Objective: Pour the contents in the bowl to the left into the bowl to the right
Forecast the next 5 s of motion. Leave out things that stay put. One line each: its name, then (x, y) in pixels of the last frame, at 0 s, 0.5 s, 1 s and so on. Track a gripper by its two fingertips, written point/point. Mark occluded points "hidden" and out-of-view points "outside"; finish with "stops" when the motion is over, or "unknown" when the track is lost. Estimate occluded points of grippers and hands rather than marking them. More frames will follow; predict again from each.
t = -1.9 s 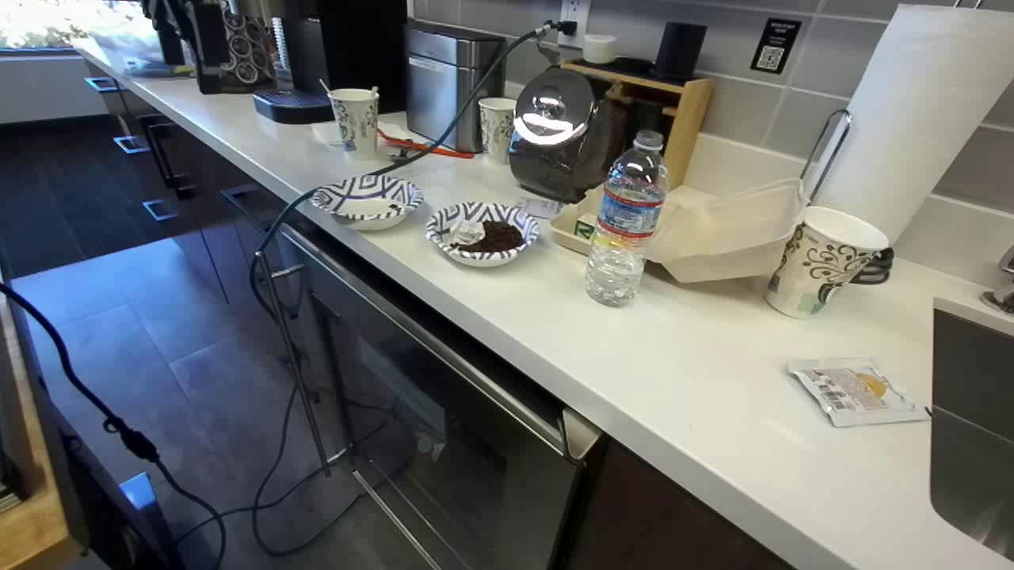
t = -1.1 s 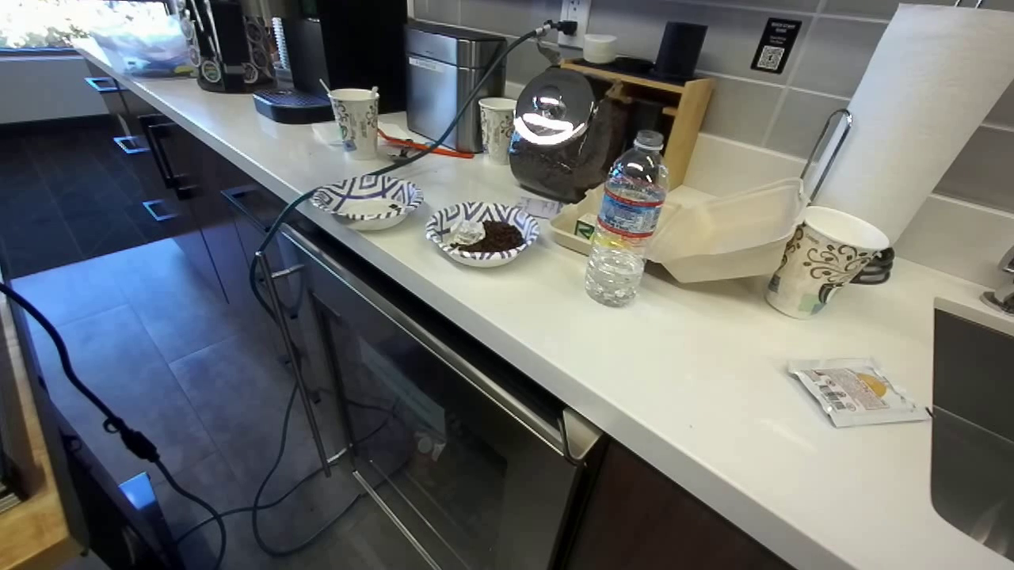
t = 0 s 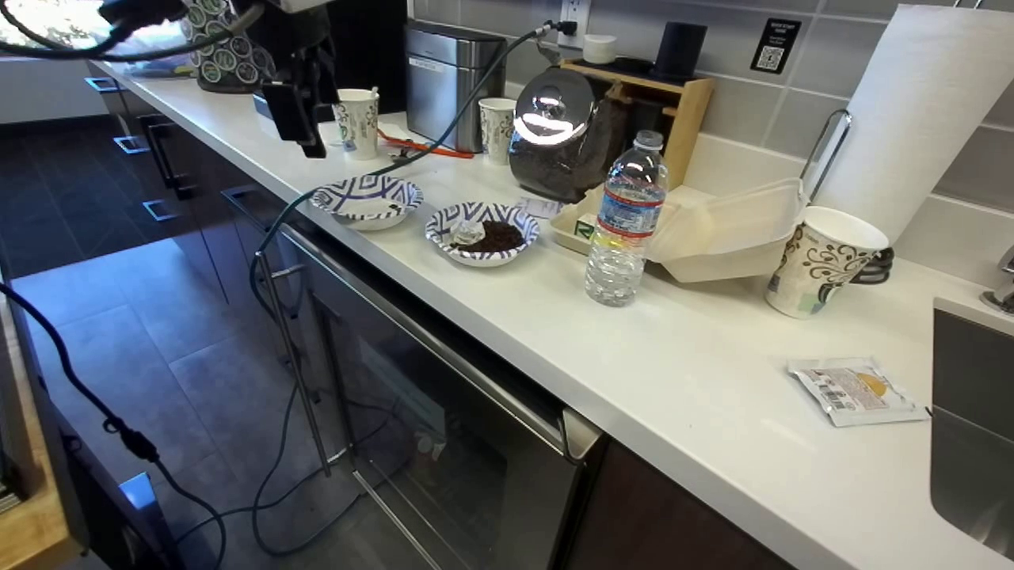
blue patterned paper bowl: (366, 201) (366, 201) (366, 201) (370, 205) (374, 196) (377, 122) (427, 102) (518, 130) (553, 180) (527, 167) (508, 129)
gripper: (319, 157)/(331, 108) (356, 220)/(377, 168) (369, 247)/(391, 201) (370, 247)/(379, 227) (358, 234)/(360, 231) (341, 173)/(341, 170) (428, 70)/(428, 66) (520, 121)/(521, 117) (538, 227)/(539, 223) (497, 189)/(500, 187) (491, 140)/(493, 139)

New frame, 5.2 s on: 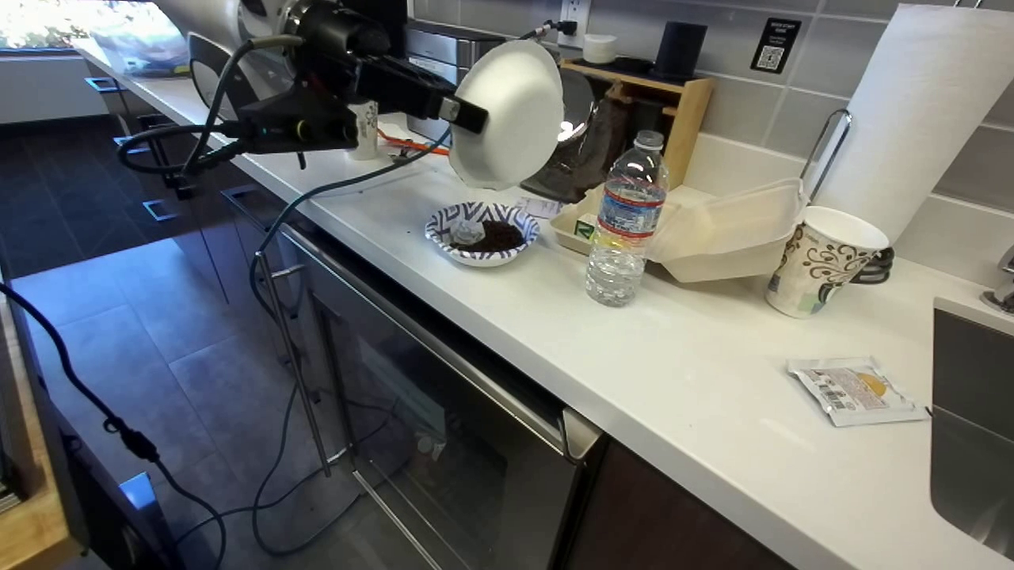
blue patterned paper bowl: (505, 116) (505, 111) (497, 117) (514, 67) (500, 90) (506, 87) (514, 64) (442, 126) (371, 167) (352, 149) (330, 134)
gripper: (489, 124)/(491, 124) (485, 110)/(488, 111) (483, 116)/(484, 117) (501, 46)/(503, 48) (479, 74)/(481, 76) (491, 87)/(493, 88) (511, 61)/(512, 61) (439, 154)/(439, 152) (384, 193)/(383, 191) (357, 149)/(356, 147) (343, 162)/(342, 160)

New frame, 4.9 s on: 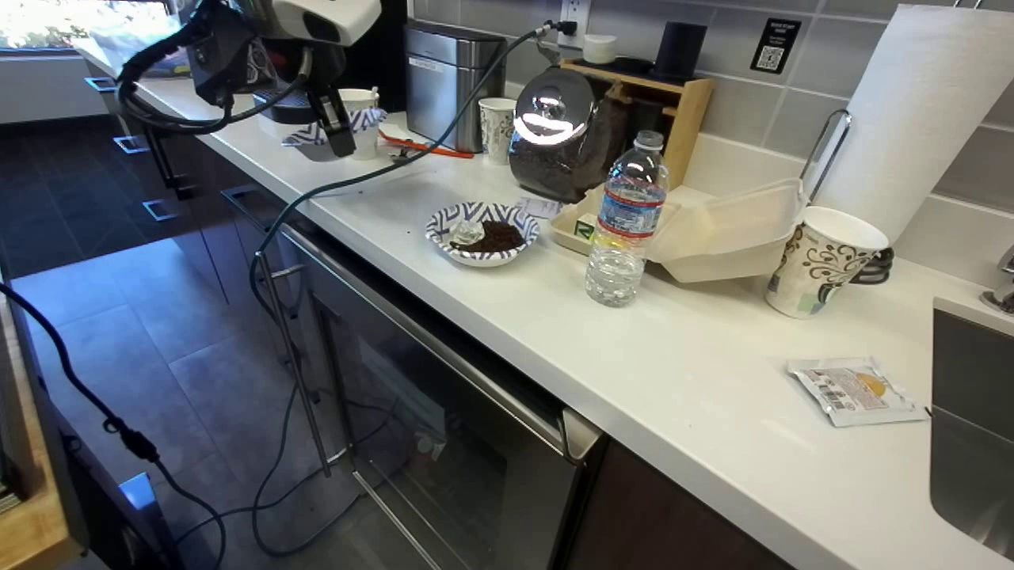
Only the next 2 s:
blue patterned paper bowl: (334, 133) (305, 142) (289, 149) (294, 155) (299, 160)
gripper: (347, 157)/(346, 154) (308, 179)/(307, 177) (306, 157)/(305, 155) (311, 169)/(310, 166) (314, 178)/(308, 168)

